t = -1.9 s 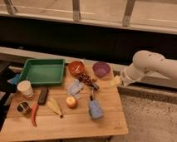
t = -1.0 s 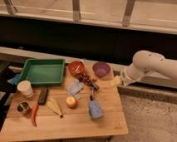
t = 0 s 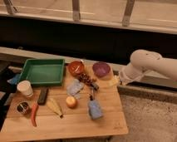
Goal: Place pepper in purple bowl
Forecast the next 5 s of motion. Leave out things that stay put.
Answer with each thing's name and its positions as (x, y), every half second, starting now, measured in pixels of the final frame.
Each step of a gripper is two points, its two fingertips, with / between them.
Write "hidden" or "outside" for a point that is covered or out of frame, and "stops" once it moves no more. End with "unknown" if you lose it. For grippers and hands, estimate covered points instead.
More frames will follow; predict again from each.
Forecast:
robot's right gripper: (111, 85)/(125, 83) (96, 85)/(109, 81) (79, 90)/(91, 84) (78, 91)/(90, 85) (61, 96)/(73, 88) (49, 104)/(59, 94) (48, 105)/(58, 95) (41, 107)/(51, 97) (31, 111)/(42, 100) (30, 112)/(41, 101) (30, 114)/(41, 103)

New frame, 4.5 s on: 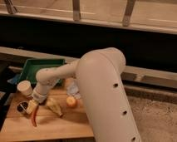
red chili pepper: (34, 114) (34, 114) (34, 114) (34, 114) (34, 114) (34, 114) (33, 116) (33, 116) (34, 107) (48, 98) (57, 95)
small metal cup: (24, 109) (24, 109) (24, 109) (24, 109) (24, 109) (24, 109) (19, 111) (14, 112) stops
robot's right gripper: (30, 112)/(41, 101) (30, 114)/(41, 103) (28, 115)/(40, 105) (26, 116)/(39, 105) (26, 117)/(39, 106) (26, 117)/(39, 107) (31, 114)/(36, 110) (33, 114)/(34, 113) (34, 106)/(35, 105) (46, 95)/(47, 95) (57, 92)/(58, 91)

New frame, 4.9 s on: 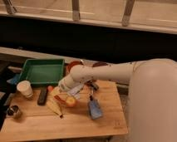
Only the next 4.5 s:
red chili pepper: (56, 96) (59, 89) (66, 80) (76, 73) (78, 72) (86, 67) (95, 62) (99, 60) (101, 59) (101, 65)
robot's right gripper: (57, 92)/(58, 91) (57, 90)/(58, 90) (66, 78)/(67, 77) (79, 70)/(80, 70) (79, 70)/(80, 70) (87, 65)/(88, 65) (97, 60)/(98, 60) (99, 59)/(100, 59) (103, 58)/(104, 58) (100, 62)/(107, 63)

